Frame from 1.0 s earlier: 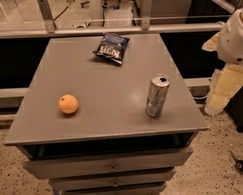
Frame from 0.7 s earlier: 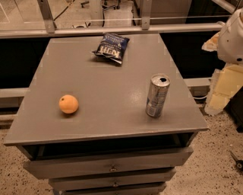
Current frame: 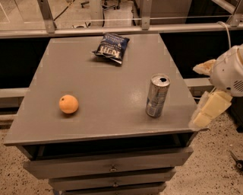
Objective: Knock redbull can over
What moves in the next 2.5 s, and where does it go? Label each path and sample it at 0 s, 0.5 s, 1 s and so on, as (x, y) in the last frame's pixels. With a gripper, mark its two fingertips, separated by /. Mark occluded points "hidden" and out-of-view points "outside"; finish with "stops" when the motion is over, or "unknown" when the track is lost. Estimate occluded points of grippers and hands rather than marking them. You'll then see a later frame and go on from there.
silver and blue Red Bull can: (158, 96) (158, 96) (153, 93) (132, 84) (114, 77) (113, 76)
white robot gripper with yellow fingers: (194, 127)/(195, 69) (169, 125)/(175, 76) (147, 114)/(156, 70) (121, 98)/(132, 56) (112, 88)/(123, 47) (115, 88)/(127, 47)

